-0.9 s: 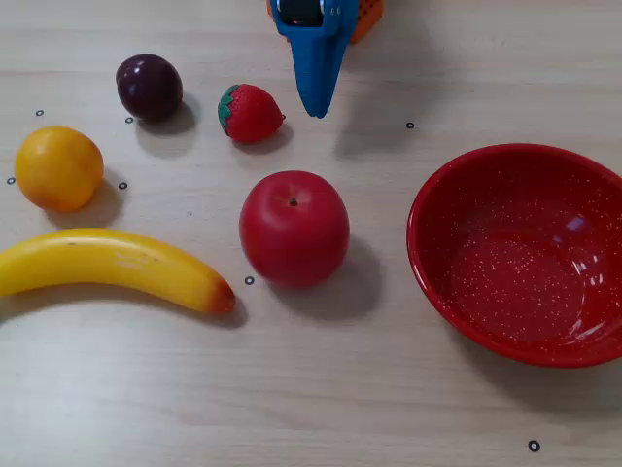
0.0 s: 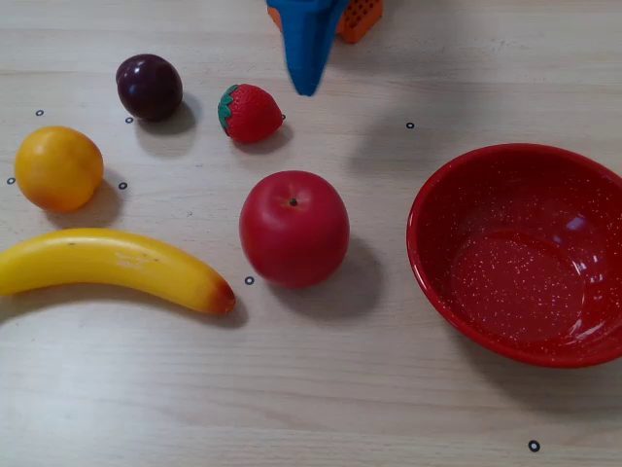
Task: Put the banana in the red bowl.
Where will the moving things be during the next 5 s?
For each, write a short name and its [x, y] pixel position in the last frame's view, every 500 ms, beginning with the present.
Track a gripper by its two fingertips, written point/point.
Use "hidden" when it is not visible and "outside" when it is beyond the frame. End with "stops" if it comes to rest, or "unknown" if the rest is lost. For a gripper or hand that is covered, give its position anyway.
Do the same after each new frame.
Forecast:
yellow banana: [103, 261] [103, 261] [103, 261] [103, 261] [103, 261] [106, 252] [91, 247] [83, 134] [397, 71] [505, 114] [540, 179]
blue gripper: [302, 93]/[310, 94] [214, 139]/[238, 124] [126, 184]/[166, 154] [51, 233]/[119, 170] [85, 277]/[134, 209] [115, 290]/[143, 232] [105, 285]/[136, 233] [86, 177]/[150, 123] [403, 116]/[409, 70] [511, 157]/[494, 109] [546, 220]/[520, 165]

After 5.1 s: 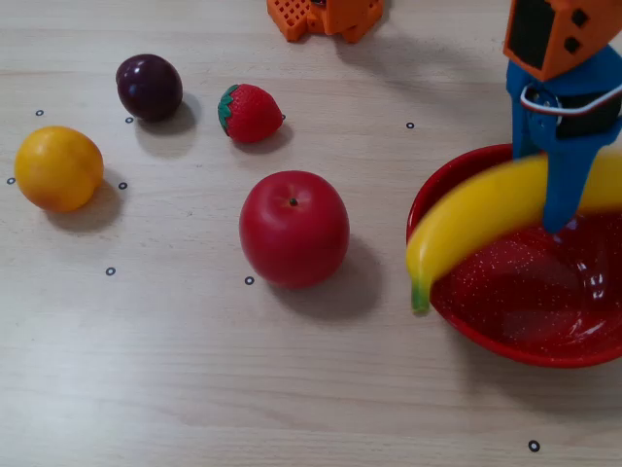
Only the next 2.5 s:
yellow banana: [547, 192] [551, 211] [555, 231] [558, 247] [558, 246] [557, 237]
blue gripper: [553, 233]/[525, 176] outside outside outside [302, 43]/[308, 43] [301, 104]/[308, 105]

